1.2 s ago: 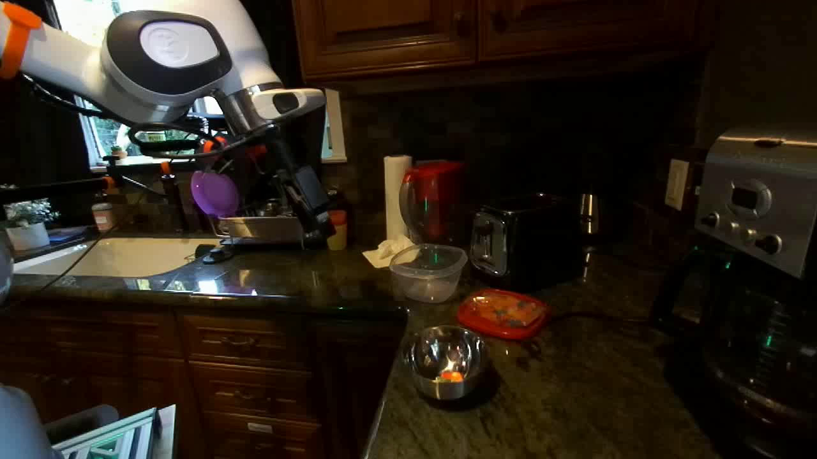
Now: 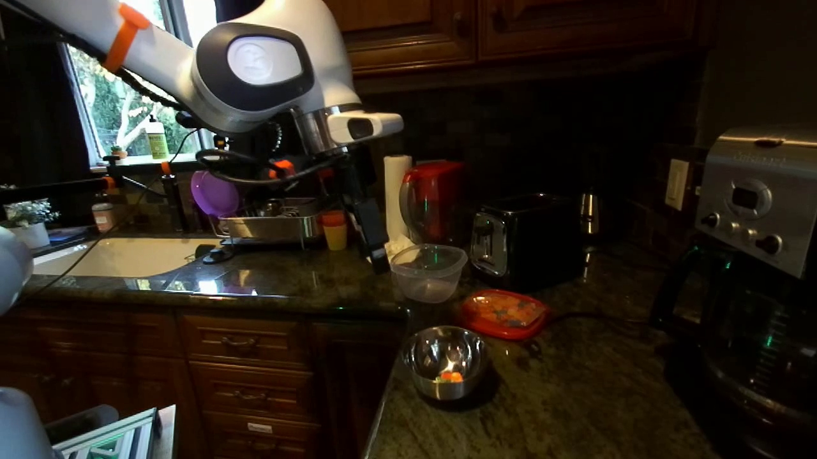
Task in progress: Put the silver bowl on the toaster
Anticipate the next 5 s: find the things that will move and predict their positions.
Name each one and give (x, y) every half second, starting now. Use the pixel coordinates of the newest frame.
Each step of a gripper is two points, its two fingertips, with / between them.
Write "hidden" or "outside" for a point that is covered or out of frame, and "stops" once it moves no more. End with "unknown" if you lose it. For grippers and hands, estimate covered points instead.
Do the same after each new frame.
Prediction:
silver bowl: (447, 363) (447, 363) (447, 363) (447, 363) (446, 363) (456, 354) (475, 304) (477, 223) (514, 153) (609, 46) (614, 74)
gripper: (384, 272)/(369, 258) (406, 303)/(389, 280) (424, 341)/(413, 305) (421, 396)/(417, 347) (440, 398)/(439, 368) (456, 388)/(456, 386) (469, 329)/(469, 328) (476, 232)/(476, 231) (501, 173)/(501, 172) (597, 56)/(598, 55) (606, 78)/(607, 77)

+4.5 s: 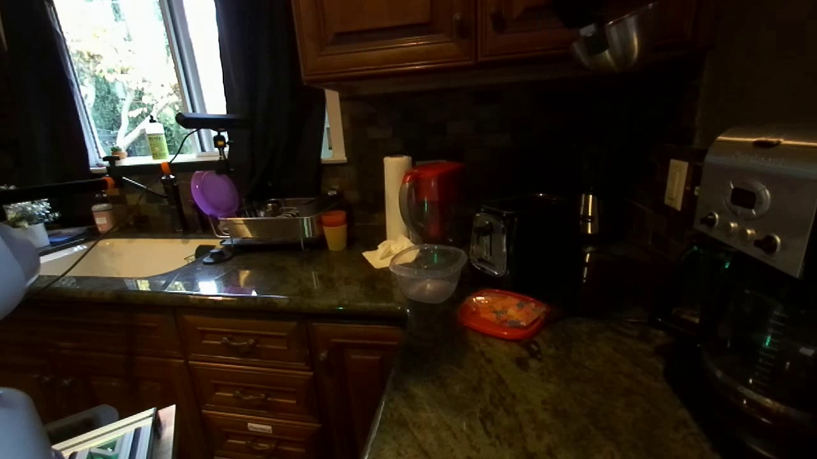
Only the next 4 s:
silver bowl: (615, 38) (614, 76) (562, 152) (506, 176) (481, 168) (484, 167) (501, 169) (512, 182) (518, 189)
gripper: (605, 51)/(606, 50) (601, 85)/(602, 84) (544, 166)/(545, 165) (495, 187)/(496, 186) (470, 177)/(471, 177) (477, 175)/(477, 174) (497, 183)/(497, 182) (508, 192)/(509, 191) (510, 188)/(512, 183)

